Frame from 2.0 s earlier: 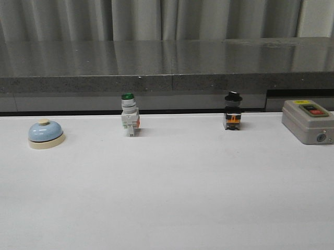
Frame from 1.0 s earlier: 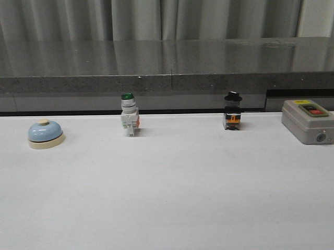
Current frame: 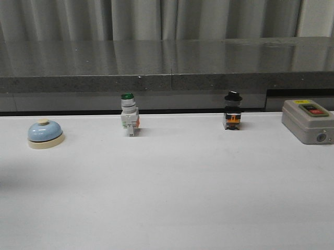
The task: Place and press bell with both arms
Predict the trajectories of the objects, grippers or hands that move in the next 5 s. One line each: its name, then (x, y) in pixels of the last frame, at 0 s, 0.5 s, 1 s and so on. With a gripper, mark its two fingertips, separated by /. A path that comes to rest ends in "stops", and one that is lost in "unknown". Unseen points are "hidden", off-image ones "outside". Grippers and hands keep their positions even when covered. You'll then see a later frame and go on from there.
blue bell with cream base: (46, 134) (46, 134) (46, 134) (45, 134) (60, 107) (75, 80) (131, 108) (152, 146) (154, 164) (154, 167) (154, 167)
robot's left gripper: outside (11, 82)/(46, 81) (33, 121)/(65, 121) (34, 142)/(66, 142) (39, 140)/(63, 141) (66, 86)/(90, 87) (135, 106)/(159, 112) (151, 156)/(176, 167) (153, 146)/(177, 156) (130, 61)/(131, 61) (9, 43)/(9, 43)

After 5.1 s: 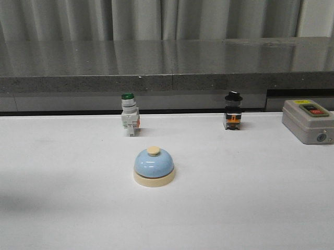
robot's right gripper: outside outside outside outside outside outside outside outside outside (225, 80)/(225, 80) (154, 126)/(154, 126)

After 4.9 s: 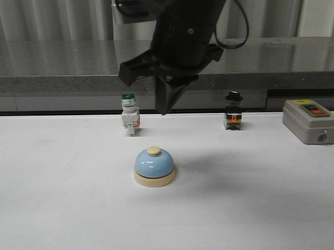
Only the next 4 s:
robot's right gripper: (161, 115)/(161, 115) (153, 156)/(153, 156) (175, 93)/(175, 93) (324, 57)/(324, 57) outside stops

